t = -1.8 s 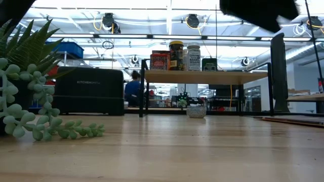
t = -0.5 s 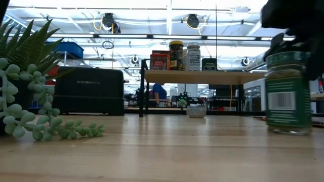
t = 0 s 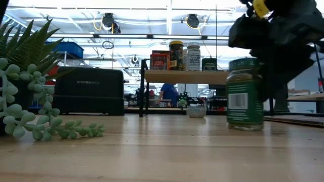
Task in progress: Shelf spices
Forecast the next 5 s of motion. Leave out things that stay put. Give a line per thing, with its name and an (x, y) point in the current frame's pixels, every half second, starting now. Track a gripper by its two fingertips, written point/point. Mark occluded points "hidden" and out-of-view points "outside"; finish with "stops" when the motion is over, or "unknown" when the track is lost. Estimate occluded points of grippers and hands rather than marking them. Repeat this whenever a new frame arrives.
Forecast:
green spice jar: (245, 95) (238, 95) stops
orange spice jar with black lid: hidden hidden hidden hidden hidden hidden hidden hidden hidden (292, 102) (274, 114)
robot's right gripper: (258, 100)/(246, 104) (290, 57)/(272, 68) outside outside outside outside outside outside outside (319, 62)/(302, 64) (323, 96)/(306, 95)

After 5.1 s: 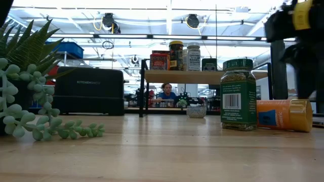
green spice jar: (238, 95) (235, 95) (222, 95) (219, 95) (208, 94) stops
orange spice jar with black lid: (274, 114) (261, 114) (255, 114) (247, 114) (216, 113) stops
robot's left gripper: outside outside outside (187, 1)/outside (186, 4)/outside (198, 27)/(198, 21) outside outside (192, 19)/(195, 13) (186, 47)/(191, 35) (191, 60)/(199, 50)
robot's right gripper: (318, 101)/(302, 101) (247, 93)/(242, 94) (288, 91)/(276, 96) (276, 121)/(265, 117) (261, 110)/(253, 108) (274, 59)/(263, 66) (266, 38)/(254, 47) (262, 59)/(251, 65) (276, 61)/(260, 67) (277, 61)/(261, 67) (275, 59)/(260, 66)

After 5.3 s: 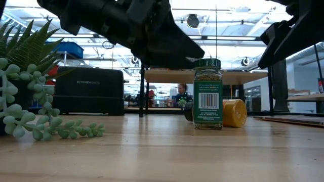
green spice jar: (208, 94) (208, 94) (209, 94) (209, 94) (217, 94) (216, 93) (214, 65) (203, 23) (194, 4) (189, 1) (188, 1)
robot's left gripper: (193, 66)/(202, 54) (195, 78)/(207, 68) (204, 103)/(217, 98) (206, 112)/(216, 110) (211, 116)/(219, 117) (212, 109)/(220, 109) (211, 88)/(218, 86) (201, 42)/(206, 36) (190, 1)/outside outside (185, 2)/outside
robot's right gripper: (274, 59)/(260, 66) (272, 58)/(259, 66) (271, 57)/(259, 65) (268, 57)/(256, 65) (267, 57)/(256, 65) (267, 57)/(256, 65) (267, 57)/(256, 65) (267, 56)/(256, 64) (258, 31)/(248, 43) (240, 19)/(235, 27) outside

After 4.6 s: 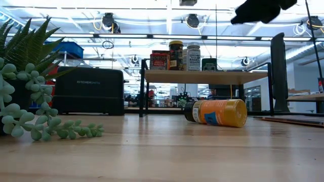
green spice jar: (188, 1) (188, 1) (187, 2) (189, 3) (190, 4) (191, 5) stops
robot's left gripper: outside (185, 2)/outside (186, 1)/outside (189, 7)/(191, 3) (189, 9)/(190, 5) (192, 13)/(193, 9) stops
robot's right gripper: (236, 15)/(232, 23) outside outside outside outside outside outside outside outside outside outside

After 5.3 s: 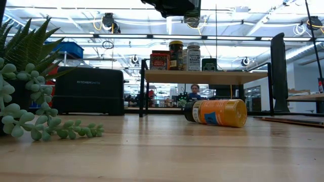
green spice jar: (192, 7) (192, 7) (192, 7) (192, 5) (193, 4) (193, 3) (193, 3) (194, 3) (194, 3) (207, 12) (214, 20)
robot's left gripper: (193, 12)/(193, 7) (192, 13)/(193, 8) (192, 14)/(193, 8) (193, 13)/(193, 7) (193, 11)/(194, 5) (193, 11)/(194, 6) (193, 10)/(194, 4) (192, 14)/(195, 6) (188, 21)/(191, 16) (186, 24)/(189, 19) (185, 27)/(187, 21)
robot's right gripper: outside outside outside outside outside outside outside outside outside (212, 1)/(209, 7) (214, 8)/(213, 13)

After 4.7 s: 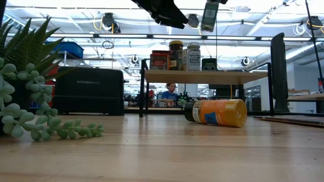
green spice jar: (210, 15) (216, 24) (220, 36) (222, 44) (224, 52) (226, 56) (227, 60) (229, 61) stops
robot's left gripper: (185, 27)/(188, 22) (184, 28)/(186, 22) (185, 26)/(186, 20) (184, 30)/(184, 24) (186, 34)/(186, 29) (185, 35)/(184, 29) (183, 38)/(181, 32) (184, 36)/(182, 31) stops
robot's right gripper: (212, 0)/(209, 6) (217, 12)/(216, 16) (219, 25)/(220, 29) (222, 34)/(224, 37) (221, 42)/(224, 45) (222, 45)/(225, 49) (222, 51)/(226, 54) (226, 53)/(229, 56) (224, 53)/(227, 56) (224, 57)/(226, 59) (224, 57)/(227, 60)

